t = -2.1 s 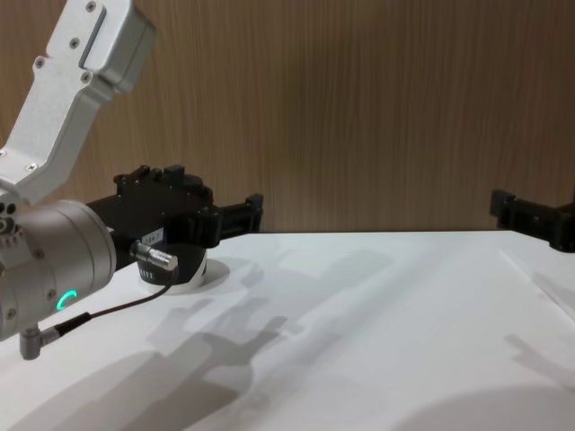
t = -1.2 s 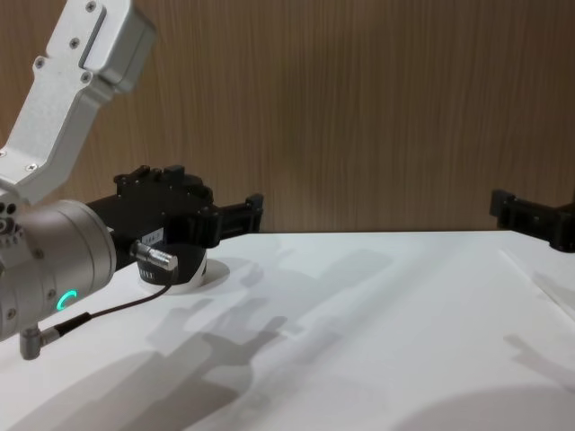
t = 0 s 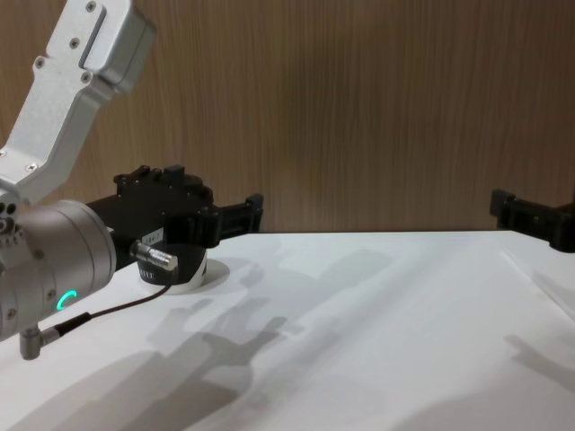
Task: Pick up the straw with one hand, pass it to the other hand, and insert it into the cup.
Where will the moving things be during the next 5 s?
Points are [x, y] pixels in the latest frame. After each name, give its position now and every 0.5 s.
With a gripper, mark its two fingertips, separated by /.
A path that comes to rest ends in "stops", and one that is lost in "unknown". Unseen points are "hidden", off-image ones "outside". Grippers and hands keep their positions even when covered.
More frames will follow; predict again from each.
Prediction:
right gripper: [499, 208]/[573, 202] [514, 220]/[573, 213] [531, 242]/[573, 232] [523, 265]/[573, 253] [525, 282]/[573, 269] [528, 299]/[573, 284] [531, 312]/[573, 296] [532, 321]/[573, 303] [534, 326]/[573, 307] [535, 328]/[573, 309] [538, 329]/[573, 310]

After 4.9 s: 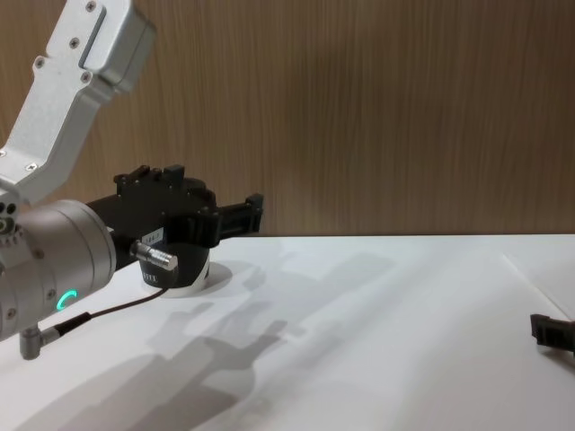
white straw: [544, 294] [545, 295] [546, 295] [547, 295] [547, 295] [547, 295] [541, 296] [528, 297] [527, 291] [521, 250] [498, 173]
right gripper: [537, 329]/[573, 310] [540, 329]/[573, 311] [543, 328]/[573, 312] [547, 327]/[573, 313] [552, 327]/[573, 315] [557, 326]/[573, 317] [562, 325]/[573, 319] [567, 325]/[573, 322] [570, 320]/[573, 317] [567, 284]/[572, 281] [548, 212]/[555, 208]

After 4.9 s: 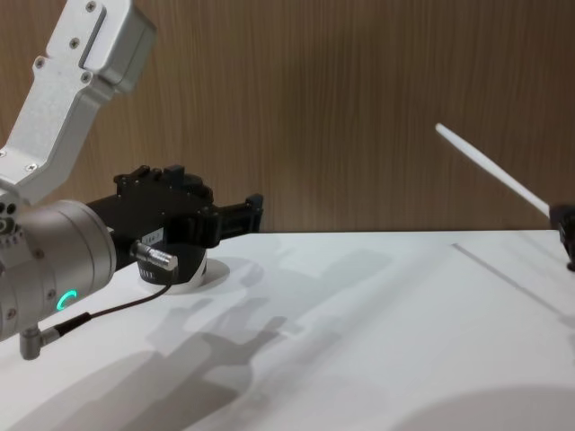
white straw: [507, 181] [464, 143] [434, 122] [413, 111] [409, 108] stops
left gripper: [256, 212]/[176, 181] [256, 212]/[176, 181] [258, 209]/[178, 179] [261, 205]/[181, 177] [273, 175]/[194, 166] [296, 124]/[221, 143] [332, 64]/[271, 114] [372, 24]/[325, 96] [392, 31]/[348, 106] [411, 38]/[370, 115] [422, 46]/[387, 115]
right gripper: [555, 218]/[562, 215] [521, 185]/[527, 181] [495, 165]/[501, 161] [474, 155]/[481, 151] [471, 153]/[477, 148] stops

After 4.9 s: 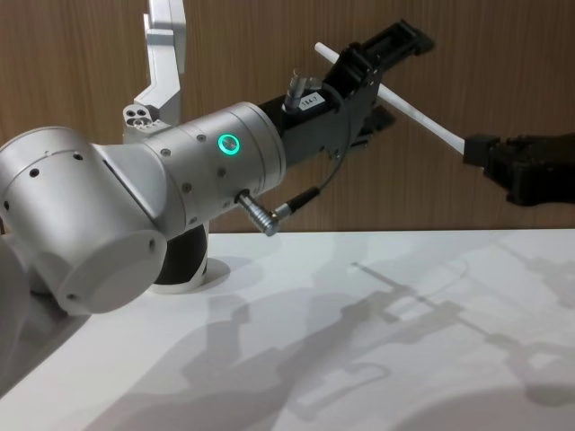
white straw: [407, 106] [406, 100] [405, 96] [404, 96] [393, 97] [367, 92] [326, 70] [272, 34] [210, 9] [146, 2] [128, 18]
left gripper: [424, 43]/[385, 118] [415, 60]/[392, 103] [407, 74]/[397, 91] [405, 78]/[398, 90] [395, 80]/[390, 89] [371, 69]/[364, 74] [332, 41]/[324, 43] [286, 15]/[277, 15] [232, 3]/[223, 3] [171, 0]/[162, 0] [149, 12]/[140, 10]
right gripper: [469, 151]/[475, 146] [469, 151]/[475, 146] [466, 151]/[476, 146] [453, 154]/[481, 144] [439, 159]/[492, 140] [432, 162]/[499, 138] stops

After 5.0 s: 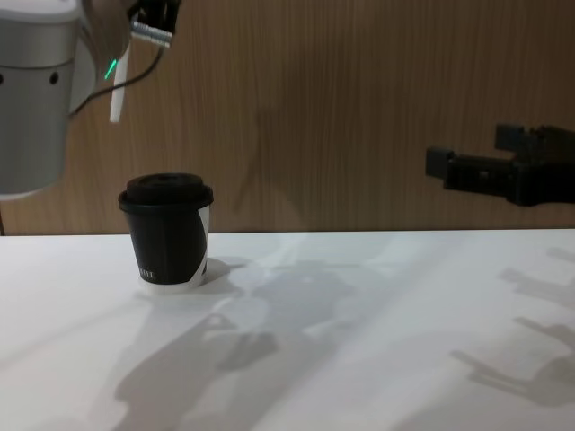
white straw: [128, 18] [147, 53] [164, 59] [173, 70] [182, 81] [191, 110] [183, 148] [181, 155] stops
left gripper: [149, 12]/[140, 10] [163, 48]/[154, 47] [175, 52]/[166, 51] [183, 66]/[174, 65] [191, 80]/[182, 78] [207, 88]/[179, 83] [229, 94]/[164, 81] [245, 104]/[168, 87] [259, 114]/[178, 95] [271, 121]/[187, 101] [279, 123]/[196, 105]
right gripper: [431, 163]/[500, 137] [431, 163]/[500, 137] [431, 163]/[500, 137] [431, 163]/[500, 137] [431, 163]/[500, 137] [431, 163]/[500, 137] [431, 163]/[500, 137] [433, 143]/[500, 125] [435, 118]/[499, 110] [433, 103]/[495, 102] [428, 101]/[487, 102]

